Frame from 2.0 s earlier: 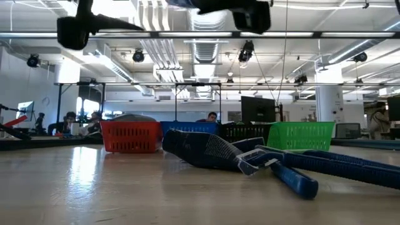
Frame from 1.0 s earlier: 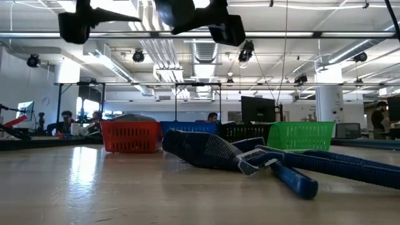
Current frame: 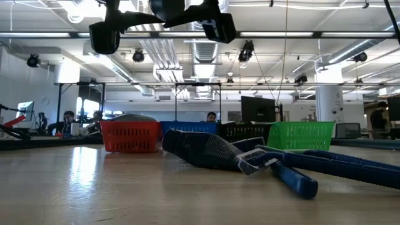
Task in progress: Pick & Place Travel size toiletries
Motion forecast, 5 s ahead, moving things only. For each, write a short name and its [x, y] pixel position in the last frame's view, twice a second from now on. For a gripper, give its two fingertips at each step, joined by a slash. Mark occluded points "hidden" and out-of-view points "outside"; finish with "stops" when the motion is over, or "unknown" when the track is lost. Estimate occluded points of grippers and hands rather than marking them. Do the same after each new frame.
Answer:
grey toiletry bottle: [168, 4] [167, 5] [152, 41] [141, 79] [139, 100] [143, 112] [145, 114] stops
robot's left gripper: [170, 18]/outside [172, 14]/outside [157, 44]/[165, 28] [147, 81]/[156, 72] [147, 103]/[156, 96] [146, 114]/[157, 106] [146, 103]/[164, 92] [154, 42]/[171, 14] [139, 8]/outside outside outside
robot's right gripper: outside/[165, 23] outside/[166, 24] outside/[199, 42] outside/[239, 33] [258, 17]/[274, 39] [259, 29]/[278, 57] [270, 22]/[287, 52] [283, 13]/[296, 48] outside/[326, 39] outside/[399, 62] [346, 128]/[368, 142]

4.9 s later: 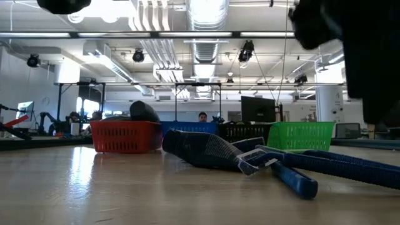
blue disposable razor: [333, 160] [333, 160] [331, 126] [330, 93] [318, 91] [300, 111] [296, 129] [301, 145] stops
blue razor with clear cap: [326, 168] [326, 168] [327, 169] [328, 170] [329, 170] [329, 170] [329, 170] [329, 170] [329, 170] [324, 160] [318, 147]
robot's right gripper: [353, 102]/[369, 124] [338, 164]/[367, 168] [345, 178]/[354, 174] [345, 123]/[347, 123] [303, 77]/[306, 78] [289, 104]/[292, 104] [294, 131]/[298, 131] [277, 116]/[294, 120] [284, 83]/[302, 95] [379, 117]/[370, 130] [338, 180]/[336, 174]

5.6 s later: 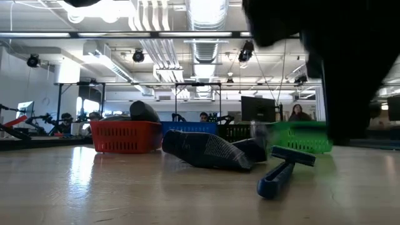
blue razor with clear cap: [311, 131] [309, 64] [304, 103] [306, 134] [308, 144] [308, 144] [308, 144] [308, 144] [308, 144] hidden hidden
robot's right gripper: [335, 142]/[335, 142] [307, 67]/[310, 67] [297, 112]/[300, 113] [297, 126]/[304, 127] [291, 113]/[307, 117] [279, 86]/[297, 94] [299, 68]/[320, 81] [316, 70]/[354, 89] [274, 126]/[321, 137] [270, 164]/[309, 165] [280, 171]/[316, 170]

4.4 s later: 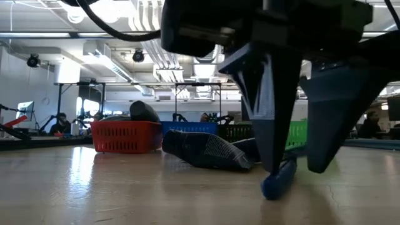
blue disposable razor: [285, 172] [279, 169] [279, 169] [270, 165] [261, 155] [261, 155] [265, 118] [269, 82] [273, 54] [273, 64] [273, 71]
robot's right gripper: [270, 160]/[310, 162] [277, 167]/[314, 167] [276, 173]/[311, 172] [286, 182]/[307, 180] [320, 128]/[326, 128] [310, 104]/[268, 104] [290, 167]/[263, 157] [285, 168]/[280, 166] [275, 48]/[276, 51] [273, 64]/[276, 66] [266, 77]/[269, 79]

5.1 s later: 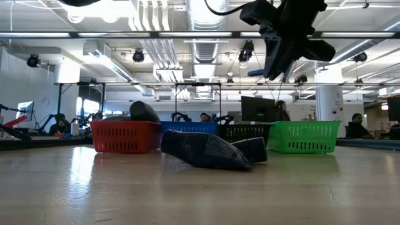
blue disposable razor: [273, 71] [275, 74] [285, 93] [291, 108] [296, 125] [301, 142] stops
dark toiletry tube: [234, 151] [234, 151] [234, 151] [234, 151] [234, 151] [234, 151] [234, 151] [234, 150] [229, 113] [213, 89] [192, 103]
robot's right gripper: [267, 77]/[269, 79] [269, 81]/[272, 82] [285, 97]/[288, 98] [292, 118]/[295, 118] [285, 120]/[297, 121] [270, 78]/[285, 91] [262, 128]/[264, 128] [242, 158]/[244, 153] [244, 155]/[244, 154] [204, 65]/[212, 71] [186, 111]/[195, 116]

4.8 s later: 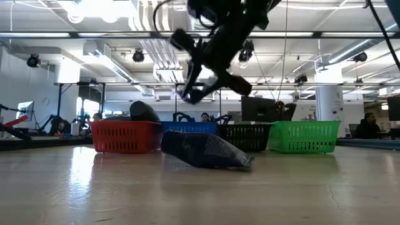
dark toiletry tube: [193, 96] [191, 115] [189, 134] [189, 134] [189, 134] [189, 134] [189, 134] hidden hidden [189, 134] [189, 134]
dark tube with white print: [206, 150] [206, 150] [206, 150] [206, 150] [206, 150] [206, 150] [206, 150] [203, 145] [194, 111] [186, 86] [189, 124]
robot's left gripper: outside outside outside outside outside [195, 62]/[185, 48] [214, 118]/[202, 120] [196, 157]/[189, 163] [191, 97]/[196, 92] [180, 96]/[189, 92] [173, 113]/[194, 103]
robot's right gripper: [182, 95]/[190, 100] [184, 108]/[198, 116] [190, 76]/[210, 90] [245, 45]/[256, 72] [320, 50]/[322, 73] [367, 70]/[359, 77] [371, 83]/[363, 91] [368, 89]/[362, 96] [354, 82]/[355, 90] [310, 69]/[321, 79] [308, 69]/[318, 79]

